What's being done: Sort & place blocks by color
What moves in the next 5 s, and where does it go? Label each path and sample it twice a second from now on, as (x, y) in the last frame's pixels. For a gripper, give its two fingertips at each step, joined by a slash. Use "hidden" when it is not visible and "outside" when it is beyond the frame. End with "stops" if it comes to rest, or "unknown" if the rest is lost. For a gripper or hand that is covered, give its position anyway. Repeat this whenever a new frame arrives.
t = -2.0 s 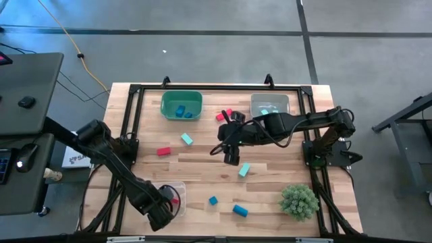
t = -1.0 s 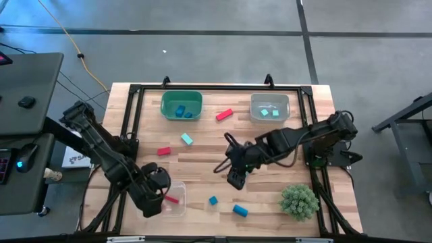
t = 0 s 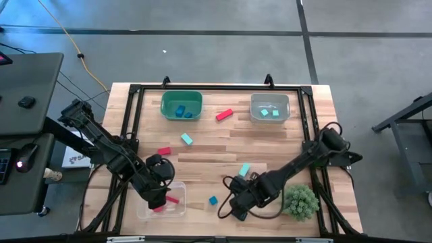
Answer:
robot's left gripper: (170, 182)/(170, 190) (170, 182)/(170, 190) (170, 182)/(170, 190) (170, 181)/(170, 190) (173, 177)/(174, 185) (180, 166)/(181, 174) (190, 159)/(191, 165) (201, 145)/(203, 150) (206, 135)/(208, 138) (204, 118)/(206, 120) (205, 117)/(207, 119)
robot's right gripper: (238, 203)/(243, 194) (240, 210)/(245, 201) (240, 216)/(246, 205) (242, 215)/(247, 207) (237, 213)/(240, 209) (226, 198)/(229, 193) (222, 168)/(224, 163) (220, 153)/(220, 148) (219, 142)/(219, 137) (221, 126)/(222, 121) (215, 123)/(215, 118)

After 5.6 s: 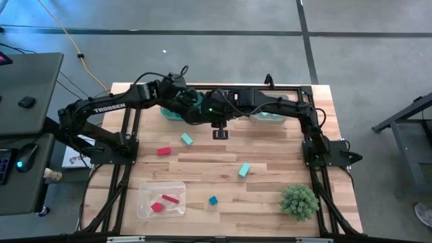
robot's left gripper: (206, 119)/(208, 121) (208, 117)/(210, 119) (209, 118)/(209, 118) (206, 124)/(208, 125) (204, 128)/(206, 129) (205, 137)/(206, 139) (205, 138)/(206, 139) (206, 138)/(207, 138) (206, 139)/(207, 139) (207, 135)/(207, 136) (202, 120)/(203, 121)
robot's right gripper: (211, 121)/(211, 116) (210, 121)/(210, 116) (210, 121)/(210, 115) (211, 124)/(211, 119) (211, 129)/(210, 124) (209, 132)/(208, 127) (210, 136)/(209, 130) (209, 136)/(208, 131) (209, 138)/(208, 132) (215, 135)/(213, 122) (224, 124)/(223, 112)

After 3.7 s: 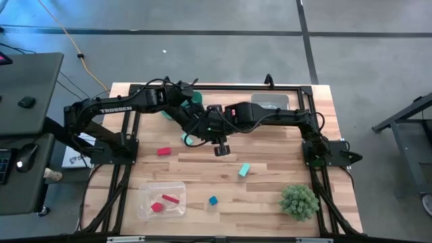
blue cylinder block: hidden hidden hidden (200, 107) (189, 98) (187, 97) hidden hidden hidden hidden hidden
robot's left gripper: (206, 138)/(207, 138) (207, 139)/(207, 139) (207, 130)/(207, 130) (198, 114)/(199, 115) (186, 105)/(187, 106) (183, 109)/(184, 110) (182, 112)/(184, 113) (183, 114)/(185, 115) (180, 117)/(183, 118) stops
robot's right gripper: (209, 137)/(208, 131) (209, 140)/(206, 129) (219, 130)/(217, 118) (226, 119)/(226, 108) (226, 115)/(226, 103) (224, 109)/(225, 98) (224, 106)/(226, 95) (228, 107)/(230, 96) stops

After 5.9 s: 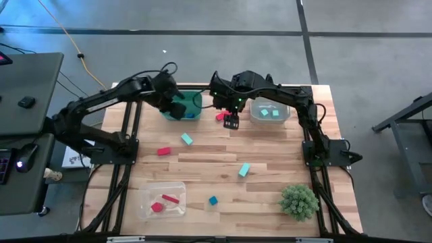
robot's left gripper: (176, 111)/(181, 114) (175, 118)/(179, 122) (176, 126)/(179, 131) (177, 130)/(179, 135) stops
robot's right gripper: (228, 121)/(230, 110) (225, 145)/(227, 134) (228, 164)/(228, 151) (242, 175)/(237, 164) (246, 174)/(242, 165) (246, 173)/(241, 166) (249, 174)/(244, 168) (247, 171)/(245, 167) (239, 152)/(238, 148) (246, 121)/(246, 117) (261, 106)/(263, 103)

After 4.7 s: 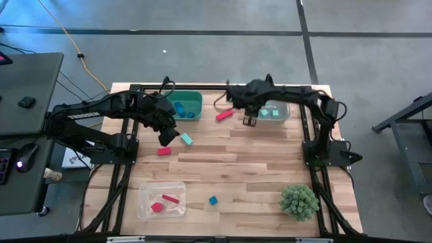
robot's left gripper: (177, 129)/(179, 134) (177, 129)/(179, 134) (177, 129)/(179, 134) (177, 129)/(179, 134) (177, 129)/(179, 134) (177, 129)/(179, 134) (177, 126)/(179, 133) (180, 125)/(181, 132) (181, 124)/(183, 131) (167, 130)/(169, 137) (159, 137)/(161, 143)
robot's right gripper: (252, 112)/(253, 108) (265, 107)/(267, 103) (266, 113)/(268, 110) (264, 115)/(267, 110) (266, 116)/(271, 108) (260, 104)/(266, 97) (248, 99)/(256, 91) (241, 110)/(249, 102) (237, 124)/(244, 115) (236, 130)/(243, 121) (236, 130)/(243, 120)

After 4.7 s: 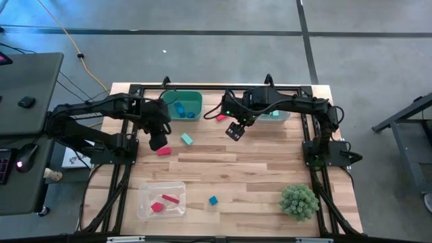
robot's left gripper: (164, 132)/(166, 138) (156, 140)/(159, 146) (158, 144)/(160, 150) (161, 149)/(163, 154) (164, 149)/(166, 155) (165, 150)/(166, 154) (166, 153)/(166, 153) (167, 160)/(167, 160) (164, 176)/(164, 176) (158, 189)/(158, 189) (153, 197)/(153, 197)
robot's right gripper: (236, 129)/(243, 120) (236, 130)/(243, 120) (236, 128)/(243, 118) (236, 128)/(243, 118) (236, 128)/(243, 118) (236, 128)/(243, 118) (236, 128)/(242, 118) (232, 127)/(239, 117) (224, 124)/(233, 117) stops

